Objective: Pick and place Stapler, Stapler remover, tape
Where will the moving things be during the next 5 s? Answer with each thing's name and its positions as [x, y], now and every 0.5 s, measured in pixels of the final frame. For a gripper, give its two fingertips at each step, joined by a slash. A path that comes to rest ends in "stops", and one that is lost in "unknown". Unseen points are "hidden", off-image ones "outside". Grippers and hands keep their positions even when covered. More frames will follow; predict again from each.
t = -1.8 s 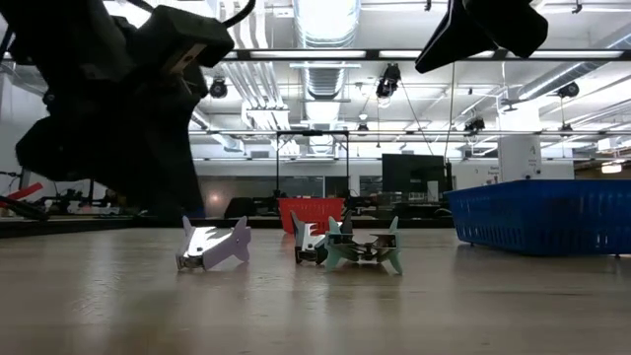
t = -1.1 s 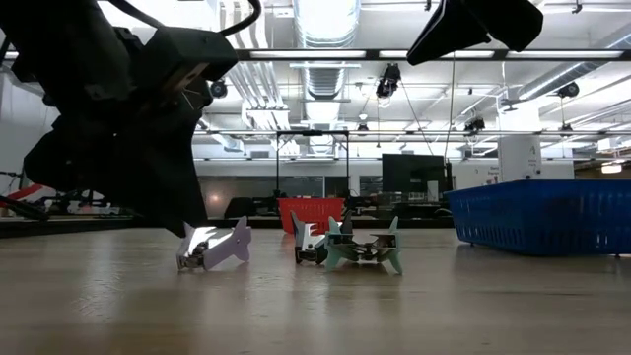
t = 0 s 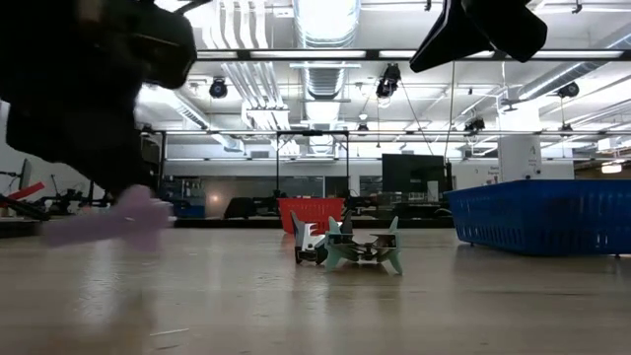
robot's left gripper: [149, 195]/[149, 195] outside outside outside outside outside outside [155, 52]/[159, 45] [227, 101]/[233, 95] [271, 181]/[294, 164] [292, 213]/[318, 197]

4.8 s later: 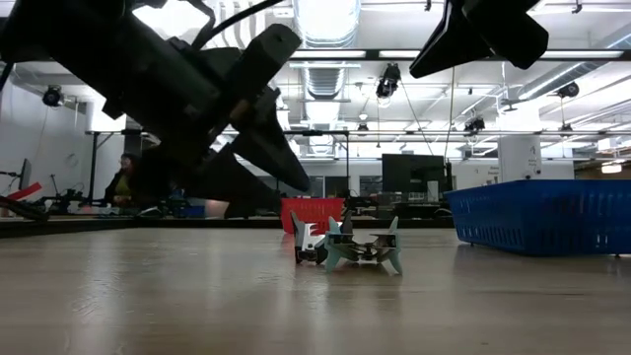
black staple remover: [320, 242] [320, 242] [317, 242] [312, 239] [290, 186] hidden hidden hidden hidden hidden hidden
mint green staple remover: [364, 248] [364, 248] [364, 248] [364, 248] [378, 248] stops
robot's left gripper: [281, 198]/[306, 181] [294, 221]/[321, 207] [292, 227]/[307, 220] [300, 218]/[302, 217] [286, 168]/[287, 168] [73, 35]/[73, 34] outside outside outside outside outside

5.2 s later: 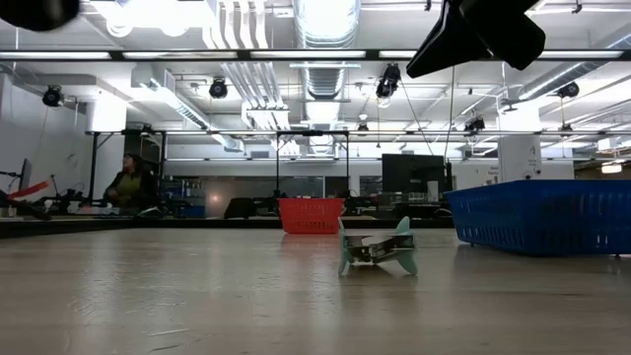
mint green staple remover: [378, 248] [378, 248] [378, 248] [378, 248] [368, 248] [351, 248] hidden hidden hidden hidden hidden
robot's left gripper: outside [281, 136]/[304, 111] [327, 205]/[368, 178] [322, 239]/[363, 217] [332, 233]/[349, 225] [331, 227]/[332, 226] [188, 127]/[189, 127] outside outside outside [145, 81]/[145, 80]
robot's right gripper: [410, 74]/[410, 71] [411, 74]/[411, 71] [412, 76]/[412, 73] [412, 76]/[412, 73] [412, 76]/[412, 73] [412, 78]/[412, 75] [413, 79]/[413, 76] [412, 78]/[412, 75] [411, 77]/[411, 74] [410, 78]/[410, 75] [349, 89]/[349, 89]

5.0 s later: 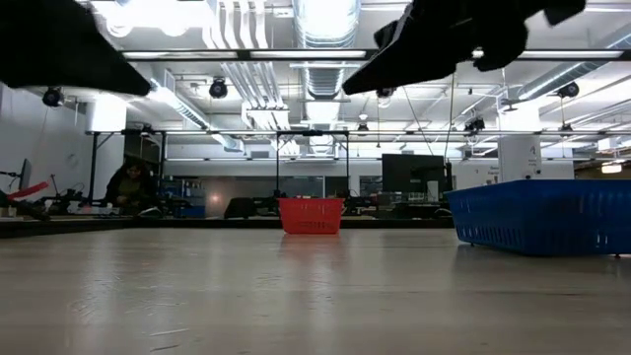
robot's left gripper: [145, 81]/[145, 80] [286, 85]/[286, 85] [212, 71]/[211, 71] [169, 54]/[169, 54] [142, 54]/[141, 53] [144, 62]/[143, 61] [145, 69]/[143, 67] stops
robot's right gripper: [349, 89]/[349, 89] [348, 104]/[348, 104] [412, 84]/[412, 84] [449, 72]/[449, 72] [481, 92]/[481, 92] stops

